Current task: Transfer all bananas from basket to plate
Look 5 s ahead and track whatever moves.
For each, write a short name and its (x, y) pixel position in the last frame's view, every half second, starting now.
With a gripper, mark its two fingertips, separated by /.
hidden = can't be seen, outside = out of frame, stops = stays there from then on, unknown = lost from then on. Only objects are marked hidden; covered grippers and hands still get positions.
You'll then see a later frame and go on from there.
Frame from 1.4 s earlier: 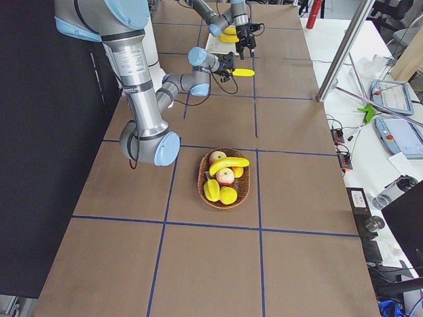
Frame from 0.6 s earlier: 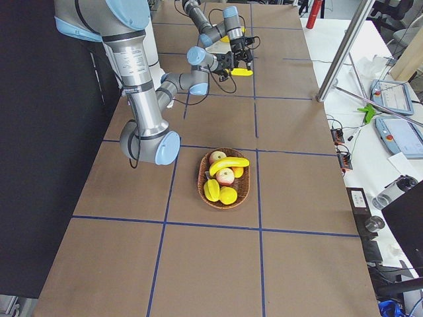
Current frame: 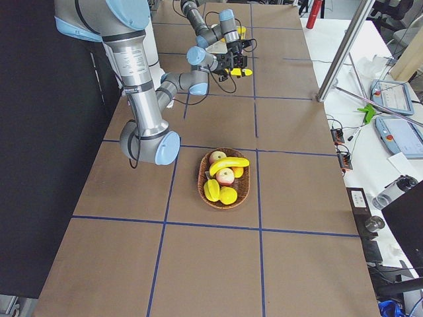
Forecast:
yellow banana: (239, 72) (239, 65) (238, 58) (237, 51) (235, 46) (232, 41) (230, 39) (228, 41) stops
robot's left gripper: (239, 79)/(244, 77) (240, 78)/(244, 76) (241, 77)/(244, 76) (237, 59)/(240, 59) (230, 45)/(231, 47) (227, 42)/(228, 44) (227, 42)/(228, 45) (229, 42)/(230, 44) (229, 38)/(231, 45) (232, 32)/(234, 39) (233, 30)/(235, 36)
robot's right gripper: (229, 69)/(230, 75) (229, 65)/(229, 75) (226, 58)/(227, 74) (228, 53)/(227, 70) (237, 70)/(237, 88) (240, 83)/(241, 101) (240, 85)/(241, 103) (240, 85)/(241, 103) (239, 89)/(240, 106) (231, 110)/(234, 128) (223, 139)/(229, 155)

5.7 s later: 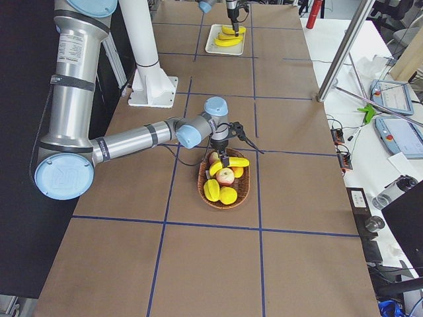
yellow banana: (228, 164) (228, 164) (229, 165) (230, 166) (231, 161) (233, 157) (238, 145) (249, 121) (245, 101) (240, 82) (235, 70)
robot's left gripper: (234, 31)/(236, 37) (234, 31)/(237, 37) (234, 31)/(237, 37) (234, 32)/(237, 37) (234, 32)/(237, 38) (234, 32)/(237, 37) (234, 32)/(237, 38) (237, 34)/(240, 39) (240, 37)/(243, 40) (236, 47)/(240, 46) (234, 52)/(239, 49)
robot's right gripper: (218, 152)/(224, 167) (216, 159)/(223, 173) (216, 163)/(222, 175) (217, 165)/(221, 174) (218, 167)/(221, 173) (218, 161)/(222, 168) (222, 145)/(224, 153) (236, 115)/(237, 124) (239, 88)/(239, 96) (228, 76)/(228, 84) (218, 65)/(219, 72)

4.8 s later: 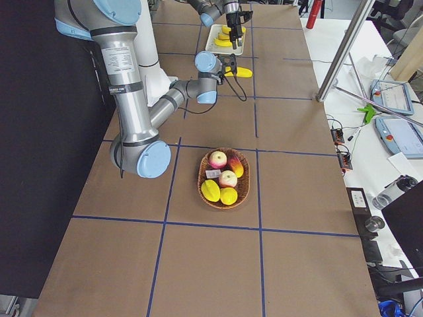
yellow banana: (238, 72) (232, 67) (226, 62) (224, 61) (226, 60) (230, 57) (234, 54) (234, 51) (232, 48) stops
robot's left gripper: (235, 50)/(239, 48) (234, 55)/(238, 52) (231, 61)/(235, 58) (224, 65)/(228, 62) (226, 65)/(228, 64) (230, 64)/(232, 63) (235, 60)/(238, 59) (237, 45)/(239, 45) (231, 39)/(233, 40) (230, 35)/(235, 39) (235, 19)/(237, 24)
robot's right gripper: (223, 69)/(224, 76) (215, 61)/(216, 69) (211, 58)/(212, 65) (210, 57)/(211, 64) (211, 57)/(212, 64) (209, 51)/(212, 68) (215, 49)/(217, 66) (227, 50)/(228, 67) (234, 54)/(235, 71) (248, 79)/(251, 95) (254, 130)/(262, 147)

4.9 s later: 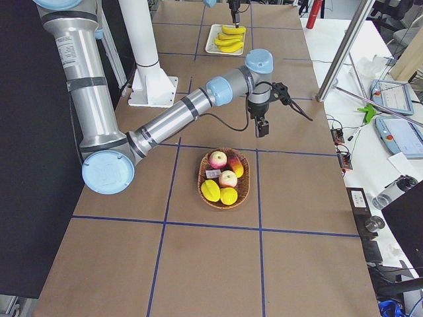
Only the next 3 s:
robot's left gripper: (234, 24)/(236, 29) outside/(238, 3) outside outside stops
robot's right gripper: (253, 118)/(261, 134) (246, 167)/(254, 188) (243, 178)/(250, 200) (243, 189)/(249, 212) (236, 201)/(240, 225) (227, 207)/(228, 232) (226, 207)/(227, 232)

